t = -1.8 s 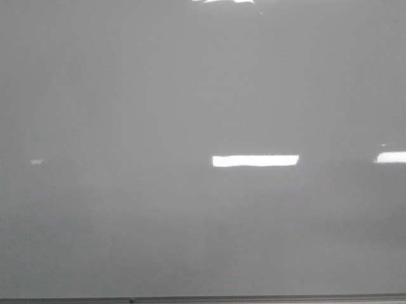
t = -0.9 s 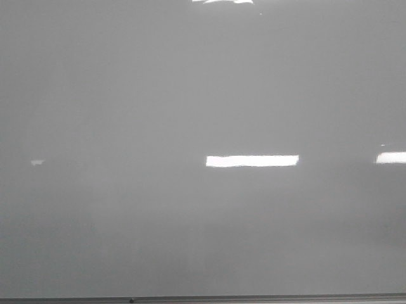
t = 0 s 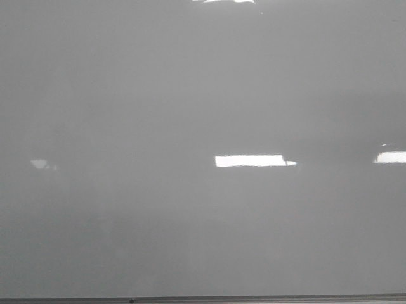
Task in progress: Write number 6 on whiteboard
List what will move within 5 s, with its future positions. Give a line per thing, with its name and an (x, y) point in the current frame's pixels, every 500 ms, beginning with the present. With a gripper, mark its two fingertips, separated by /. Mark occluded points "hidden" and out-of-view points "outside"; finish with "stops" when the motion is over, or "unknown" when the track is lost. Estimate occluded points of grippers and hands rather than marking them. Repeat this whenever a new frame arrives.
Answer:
black-tipped whiteboard marker with taped attachment: hidden hidden hidden hidden hidden hidden (69, 76) (133, 88) (171, 101) (169, 105) (246, 82)
left gripper: outside outside outside outside outside outside (58, 96)/(52, 81) (120, 112)/(113, 91) (158, 126)/(149, 100) (157, 130)/(149, 104) (167, 126)/(158, 91)
right gripper: outside outside outside outside outside outside outside (292, 75)/(251, 32) (240, 93)/(208, 61) (211, 104)/(185, 76) (281, 80)/(262, 59)

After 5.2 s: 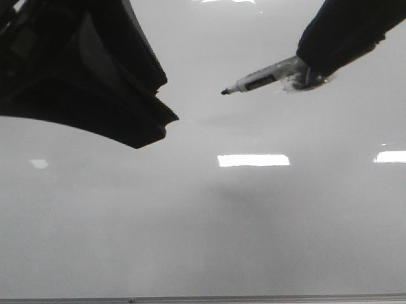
black-tipped whiteboard marker with taped attachment: (286, 69) (254, 36) (220, 50) (184, 75) (183, 75) (180, 79) (159, 88) (115, 73) (92, 63) (17, 34) hidden
left gripper: (171, 123)/(162, 83) (107, 89)/(114, 67) outside outside outside outside (65, 112)/(62, 64) (123, 116)/(110, 62) (98, 84)/(86, 57) (9, 56)/(5, 39) outside
right gripper: (316, 68)/(302, 51) (280, 39)/(268, 21) (235, 58)/(227, 41) (199, 80)/(191, 67) (200, 80)/(190, 66) (204, 82)/(189, 64) (203, 84)/(176, 54) (171, 73)/(139, 37) (230, 66)/(201, 33) (387, 43)/(367, 20) outside

